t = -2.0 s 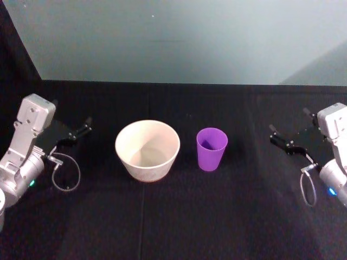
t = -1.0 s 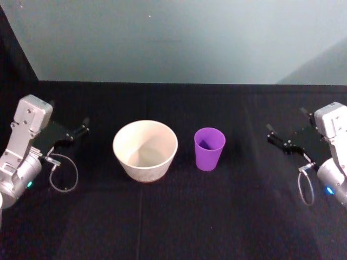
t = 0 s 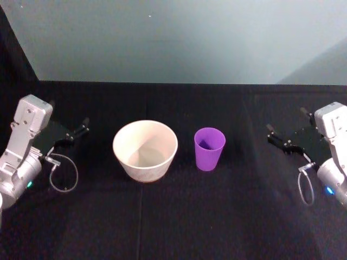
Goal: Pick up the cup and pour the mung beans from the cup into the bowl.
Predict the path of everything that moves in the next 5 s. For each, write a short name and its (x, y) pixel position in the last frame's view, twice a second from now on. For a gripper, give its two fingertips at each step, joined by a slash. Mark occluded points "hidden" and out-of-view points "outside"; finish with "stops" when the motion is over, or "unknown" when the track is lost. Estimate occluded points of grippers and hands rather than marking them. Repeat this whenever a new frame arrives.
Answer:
purple plastic cup: (209, 149) (209, 149) (209, 149) (209, 149) (209, 149) (209, 149) (209, 149) (209, 149) (209, 148) (213, 137) (216, 123)
robot's right gripper: (269, 126)/(301, 110) (269, 126)/(301, 110) (269, 126)/(301, 110) (242, 152)/(271, 133) (217, 163)/(244, 143) (202, 158)/(229, 139) (195, 153)/(220, 136) (190, 150)/(216, 133) (190, 149)/(213, 134) (195, 136)/(215, 123) (197, 121)/(218, 108)

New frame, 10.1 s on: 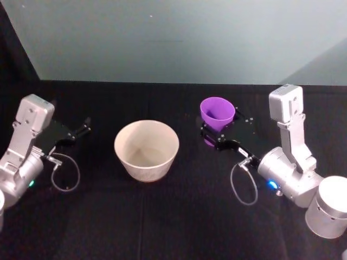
purple plastic cup: (216, 120) (207, 114) (190, 108) (181, 107) (175, 113) (171, 118) (165, 121) (165, 122) stops
mung beans: hidden (210, 122) hidden hidden hidden hidden hidden (161, 130) (155, 136) (153, 139) (151, 141)
robot's right gripper: (198, 118)/(219, 106) (190, 119)/(210, 100) (176, 118)/(191, 94) (166, 119)/(176, 93) (162, 124)/(166, 98) (160, 127)/(161, 102) (157, 130)/(154, 107) (157, 132)/(152, 109) (157, 133)/(151, 111) stops

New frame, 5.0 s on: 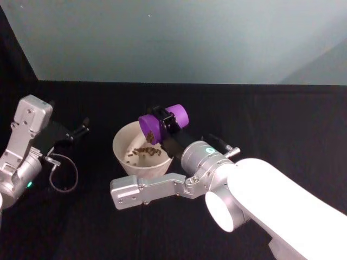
purple plastic cup: (163, 123) (163, 124) (163, 124) (163, 124) (165, 123) (165, 123) (164, 123) (163, 123) (162, 123) (156, 122) (166, 112)
mung beans: (151, 141) (150, 145) (149, 148) (148, 149) (149, 152) (149, 154) (148, 155) (148, 155) (148, 156) stops
robot's right gripper: (156, 134)/(149, 111) (156, 134)/(150, 112) (156, 134)/(149, 112) (156, 134)/(149, 112) (156, 134)/(148, 112) (157, 134)/(149, 112) (157, 135)/(148, 114) (157, 134)/(146, 115) (159, 131)/(143, 116) (158, 128)/(139, 117) (162, 118)/(150, 99)

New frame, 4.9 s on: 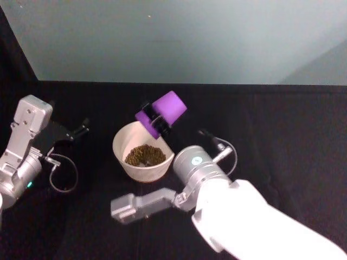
purple plastic cup: (160, 115) (190, 101) (201, 101) (205, 104) (206, 106) (210, 117) (209, 130) (209, 134) (209, 137) stops
robot's right gripper: (159, 124)/(143, 108) (177, 110)/(183, 85) (188, 109)/(206, 89) (192, 109)/(212, 93) (192, 108)/(213, 91) (196, 118)/(217, 104) (193, 128)/(212, 117) (192, 132)/(211, 122) (192, 133)/(213, 122) (189, 131)/(215, 117) (196, 109)/(224, 94)

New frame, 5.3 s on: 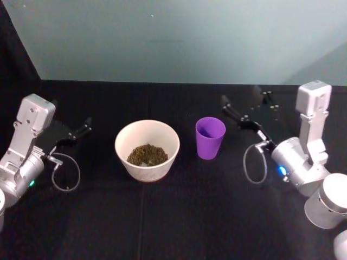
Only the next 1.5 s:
robot's right gripper: (221, 98)/(252, 87) (241, 114)/(272, 106) (240, 120)/(271, 112) (240, 119)/(271, 112)

